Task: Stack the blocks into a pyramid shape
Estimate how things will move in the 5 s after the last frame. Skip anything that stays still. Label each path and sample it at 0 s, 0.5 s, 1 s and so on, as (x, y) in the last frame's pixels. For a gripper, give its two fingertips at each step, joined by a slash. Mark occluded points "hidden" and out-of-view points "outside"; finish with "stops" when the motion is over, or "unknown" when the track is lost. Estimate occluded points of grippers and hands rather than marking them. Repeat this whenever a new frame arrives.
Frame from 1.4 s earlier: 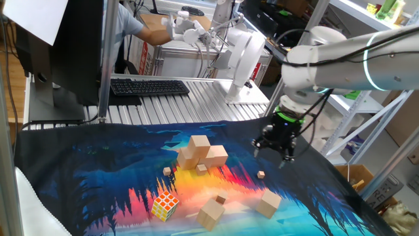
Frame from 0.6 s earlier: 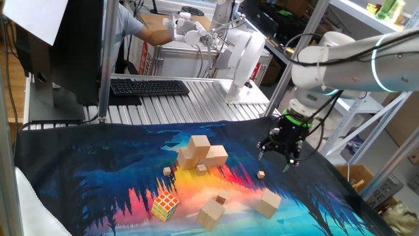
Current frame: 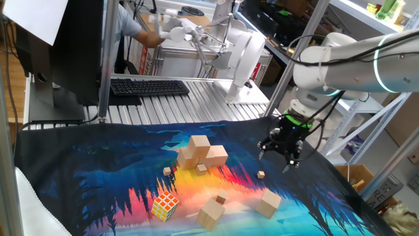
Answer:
gripper: (260, 159)/(281, 170) (262, 161)/(282, 172) (264, 167)/(284, 179) (265, 169)/(290, 183) (265, 176)/(285, 188) (262, 178)/(285, 193) (261, 181)/(285, 197) (260, 184)/(282, 201) (260, 185)/(283, 203) (260, 187)/(281, 205) (258, 189)/(280, 206)

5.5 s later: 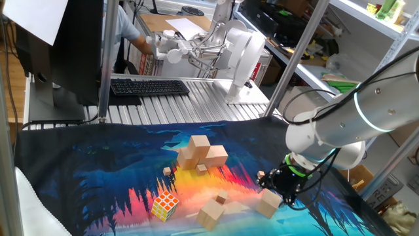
large wooden cube: (268, 204) (268, 203) (266, 199) (262, 190) (258, 171) (257, 158) (256, 156) (254, 157) (256, 157) (257, 156) (253, 155)
gripper: (259, 192)/(277, 205) (260, 194)/(275, 204) (259, 190)/(272, 199) (255, 179)/(268, 189) (253, 161)/(265, 171) (254, 148)/(264, 158) stops

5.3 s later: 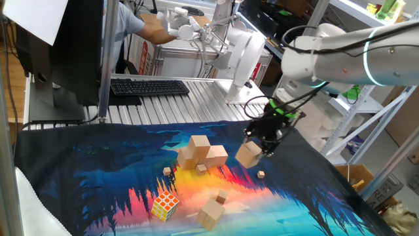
large wooden cube: (249, 155) (240, 153) (234, 148) (227, 144) (224, 144) stops
gripper: (246, 146)/(257, 157) (238, 144)/(248, 156) (231, 138)/(239, 150) (225, 135)/(233, 146) (222, 135)/(229, 146) (220, 134)/(227, 146) stops

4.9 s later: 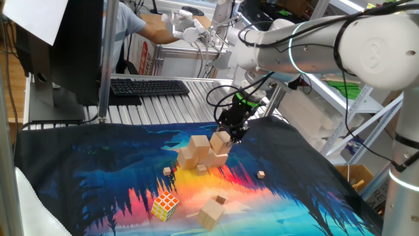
gripper: (219, 135)/(227, 145) (218, 133)/(226, 144) (218, 133)/(223, 144) (214, 133)/(219, 144) stops

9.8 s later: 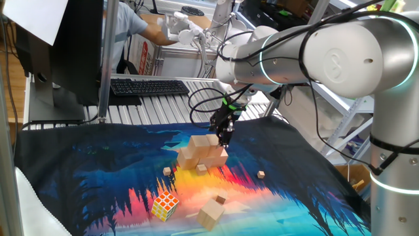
gripper: (211, 132)/(217, 148) (211, 127)/(219, 146) (213, 124)/(223, 142) (212, 124)/(224, 138) (208, 131)/(224, 143) (209, 153)/(223, 164) (208, 160)/(224, 175) (207, 160)/(223, 174) (207, 160)/(223, 174) (207, 160)/(223, 174) (205, 154)/(223, 170)

